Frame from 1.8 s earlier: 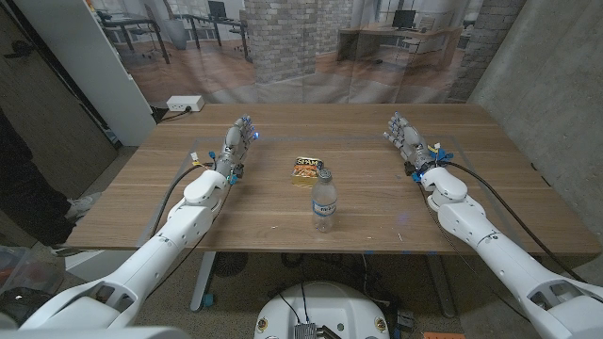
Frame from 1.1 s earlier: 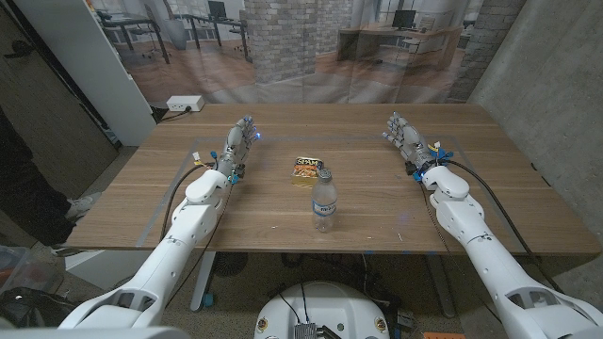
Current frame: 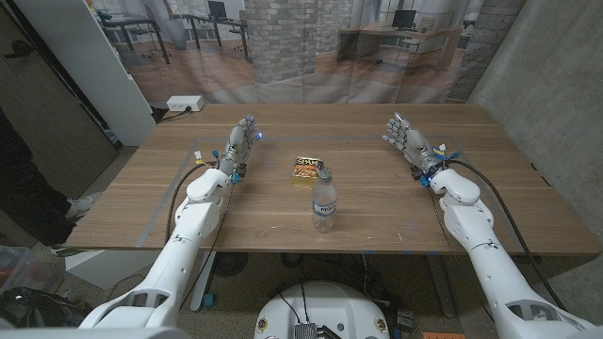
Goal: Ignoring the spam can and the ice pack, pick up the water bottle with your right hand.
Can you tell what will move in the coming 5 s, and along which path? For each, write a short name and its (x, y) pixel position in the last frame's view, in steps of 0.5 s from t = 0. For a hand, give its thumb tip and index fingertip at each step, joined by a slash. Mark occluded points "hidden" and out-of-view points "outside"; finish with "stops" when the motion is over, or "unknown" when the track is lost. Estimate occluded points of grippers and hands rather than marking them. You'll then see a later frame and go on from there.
right robot hand: (383, 137)/(397, 114) (383, 137)/(396, 112) (383, 138)/(395, 113) (382, 140)/(394, 115) (381, 141)/(391, 118) (381, 143)/(389, 121) (382, 145)/(387, 124) (382, 147)/(385, 127) (382, 149)/(383, 129) (382, 151)/(382, 132) (379, 152)/(379, 133)

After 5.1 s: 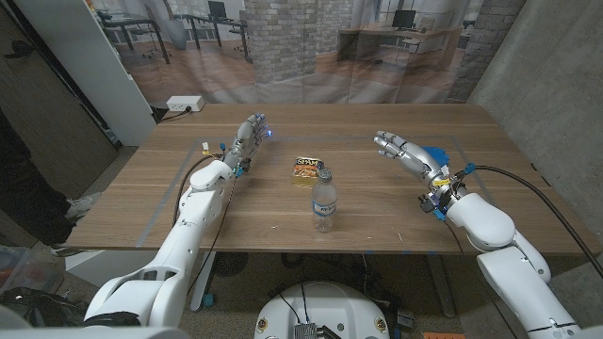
right robot hand: (379, 152)/(378, 133) (370, 142)/(375, 134) (366, 148)/(373, 137) (362, 154)/(370, 141) (355, 160)/(365, 144) (346, 166)/(359, 149) (335, 172)/(350, 153) (325, 176)/(343, 156) (319, 181)/(337, 159) (312, 188)/(332, 164) (306, 196)/(328, 167)

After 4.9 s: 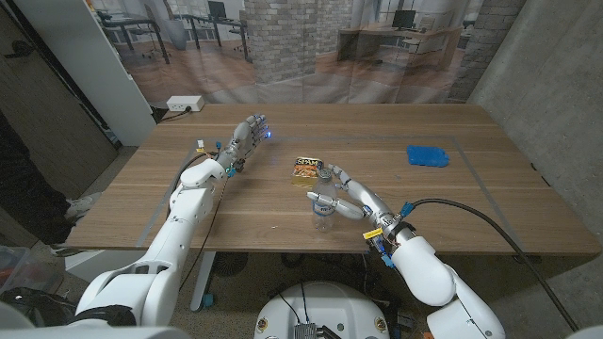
clear plastic water bottle: (324, 202) (323, 201) (321, 200) (319, 199) (322, 195) (325, 186) (327, 177) (330, 168) (332, 160) (334, 151) (335, 142)
right robot hand: (307, 194)/(329, 167) (303, 203)/(325, 169) (301, 208)/(319, 173) (304, 208)/(313, 178) (311, 202)/(310, 180) (313, 192)/(315, 170) (314, 183)/(319, 161) (316, 174)/(321, 153) (318, 165)/(323, 145) (320, 157)/(325, 136) (320, 148)/(327, 127)

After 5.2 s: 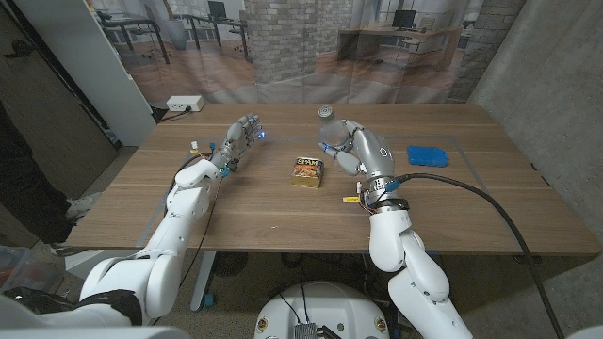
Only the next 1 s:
clear plastic water bottle: (335, 137) (335, 128) (336, 123)
right robot hand: (320, 144)/(327, 123) (321, 136)/(327, 114) (321, 130)/(328, 109)

